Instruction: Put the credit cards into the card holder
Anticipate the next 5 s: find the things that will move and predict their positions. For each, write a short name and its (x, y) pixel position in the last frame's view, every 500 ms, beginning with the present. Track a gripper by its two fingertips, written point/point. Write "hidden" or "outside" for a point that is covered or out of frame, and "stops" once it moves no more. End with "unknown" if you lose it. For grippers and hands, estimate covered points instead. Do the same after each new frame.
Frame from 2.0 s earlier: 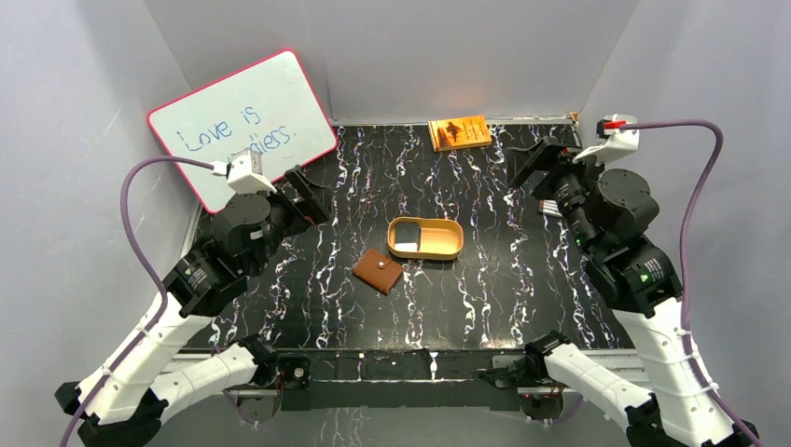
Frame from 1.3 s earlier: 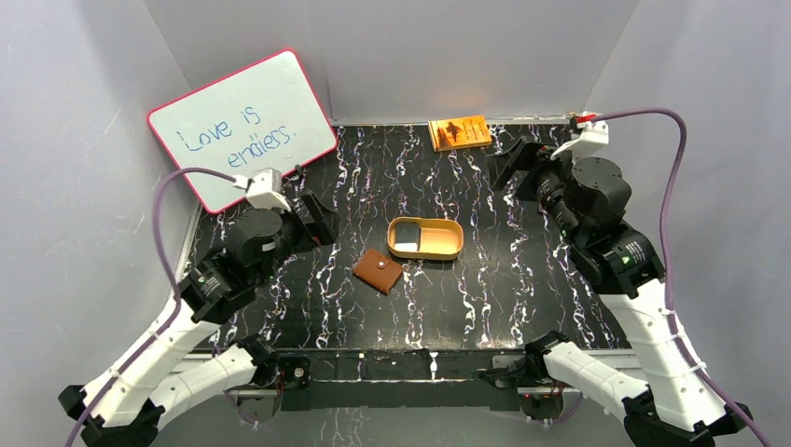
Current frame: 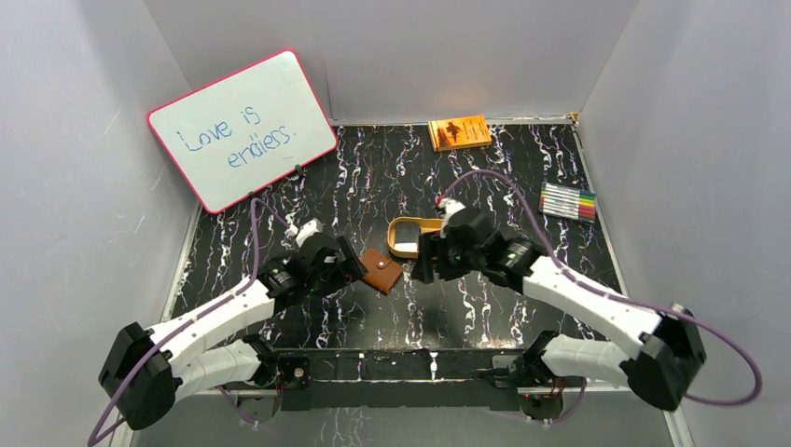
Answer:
brown leather card holder: (378, 270) (378, 270) (378, 270) (379, 275) (384, 286) (389, 294) stops
robot's left gripper: (341, 284)/(367, 271) (333, 296)/(357, 281) (330, 301)/(354, 286) (334, 301)/(357, 288) (348, 304)/(368, 295) (357, 295)/(376, 288) (372, 284)/(385, 276) (379, 280)/(386, 274) (376, 275)/(385, 268) (383, 279)/(388, 276) (385, 280)/(385, 280)
robot's right gripper: (413, 273)/(436, 268) (391, 276)/(411, 275) (380, 264)/(405, 263) (380, 265)/(397, 263) (392, 295)/(408, 293) (401, 294)/(424, 289) (389, 292)/(408, 286) (389, 294)/(407, 288) (391, 292)/(408, 286) (394, 292)/(406, 288) (398, 291)/(403, 289)

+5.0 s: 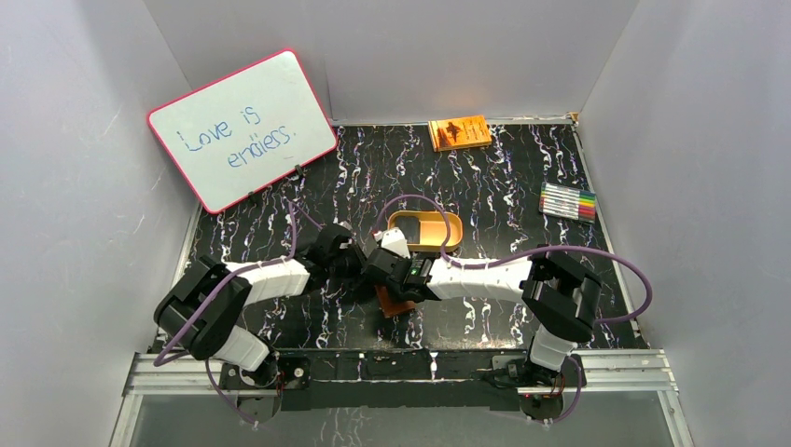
robot's left gripper: (385, 280)/(385, 280) (388, 280)/(388, 280) (390, 279)/(390, 279) (391, 278)/(391, 278) (391, 279)/(391, 279) (390, 279)/(390, 279) (391, 280)/(391, 280) (386, 281)/(394, 276) (372, 287)/(393, 274) (383, 285)/(405, 275) (381, 287)/(397, 281)
robot's right gripper: (397, 291)/(403, 289) (402, 291)/(402, 291) (411, 286)/(411, 286) (395, 287)/(406, 283) (402, 289)/(410, 286) (407, 287)/(407, 287) (425, 281)/(425, 281) (438, 284)/(438, 284) (432, 287)/(432, 287) (418, 279)/(418, 279) (415, 280)/(415, 280)

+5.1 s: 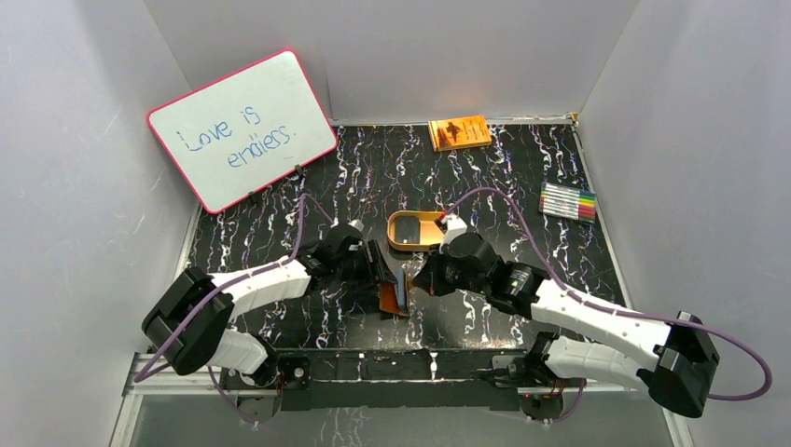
brown leather card holder: (397, 294) (413, 294) (416, 300) (424, 301) (422, 301) (419, 300) (414, 300) (415, 300) (418, 300) stops
robot's left gripper: (381, 288)/(396, 282) (376, 296)/(378, 296) (374, 295)/(382, 292) (390, 285)/(405, 279) (409, 293)/(425, 288) (411, 292)/(427, 287) (414, 289)/(430, 285) (415, 288)/(432, 284) (414, 289)/(431, 284) (400, 284)/(419, 279) (389, 297)/(408, 292)
robot's right gripper: (414, 280)/(414, 280) (427, 279)/(427, 279) (460, 297)/(460, 297) (474, 312)/(474, 312) (468, 312)/(482, 315) (461, 285)/(480, 289) (422, 295)/(426, 294) (426, 301)/(428, 301) (448, 308)/(451, 308) stops

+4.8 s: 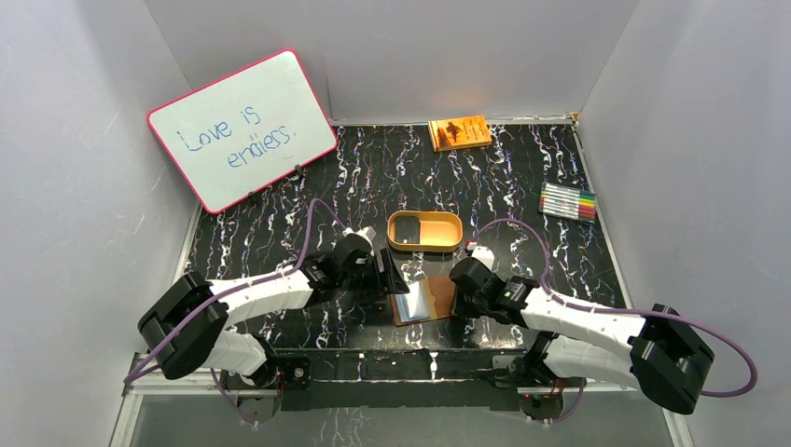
robot's left gripper: (390, 296)/(408, 291) (398, 298)/(415, 292) (402, 299)/(419, 293) (408, 295)/(420, 291) (409, 293)/(424, 288) (410, 292)/(429, 286) (410, 293)/(430, 287) (408, 293)/(424, 290) (396, 293)/(417, 291) (393, 282)/(416, 280) (364, 274)/(387, 270)
robot's right gripper: (451, 307)/(454, 307) (450, 306)/(453, 307) (449, 306)/(453, 307) (449, 306)/(452, 307) (449, 306)/(452, 306) (448, 306)/(453, 306) (448, 306)/(453, 306) (454, 308)/(466, 310) (448, 288)/(459, 288) (434, 281)/(442, 282) (418, 219)/(439, 225)

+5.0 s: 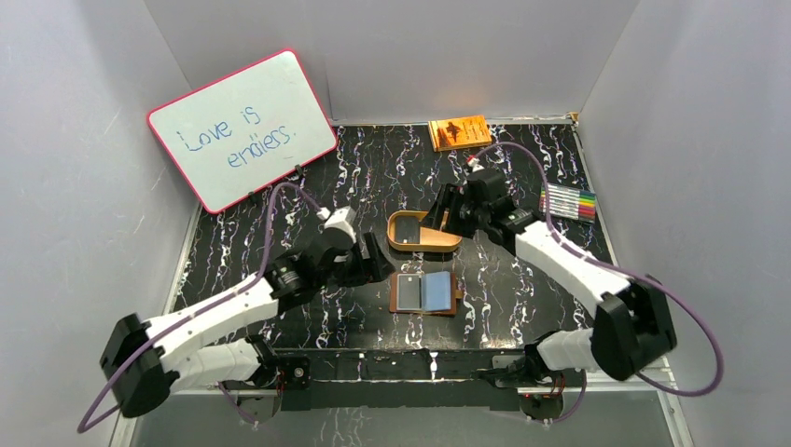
black credit card: (407, 230) (407, 230) (407, 230) (407, 230) (407, 230) (407, 230) (407, 230) (407, 230) (409, 230) (413, 229) (423, 229)
robot's left gripper: (371, 272)/(393, 268) (345, 293)/(366, 287) stops
robot's right gripper: (422, 222)/(442, 228) (412, 227)/(431, 233) (412, 231)/(425, 235) (416, 230)/(424, 233) (414, 228)/(424, 232) (424, 231)/(425, 232) (414, 226)/(428, 233) (414, 231)/(424, 236) (417, 231)/(420, 232) (423, 231)/(425, 232) (428, 229)/(428, 229)

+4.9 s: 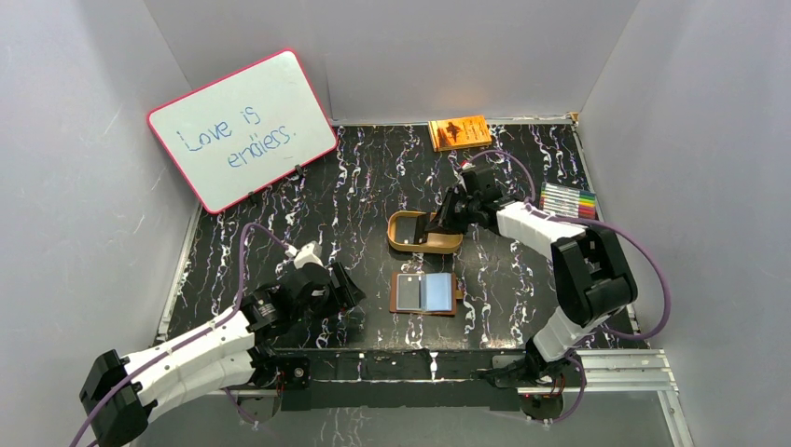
black credit card: (423, 228) (427, 230) (437, 233) (435, 242) (458, 278) (457, 292) (457, 302) (454, 306) (451, 306) (448, 307) (444, 307)
robot's left gripper: (344, 303)/(364, 295) (345, 295)/(365, 287) (348, 288)/(369, 281) (349, 285)/(371, 279) (363, 286)/(384, 282) (392, 284)/(413, 280) (416, 278)/(434, 275) (417, 287)/(434, 283) (422, 286)/(438, 283) (422, 288)/(433, 286) (422, 289)/(429, 288)
robot's right gripper: (427, 228)/(427, 228) (428, 229)/(428, 229) (445, 236)/(445, 236) (445, 243)/(445, 243) (469, 275)/(469, 275) (463, 294)/(463, 294) (463, 297)/(463, 297) (461, 303)/(461, 303) (459, 303)/(459, 303) (455, 304)/(455, 304) (451, 302)/(451, 302)

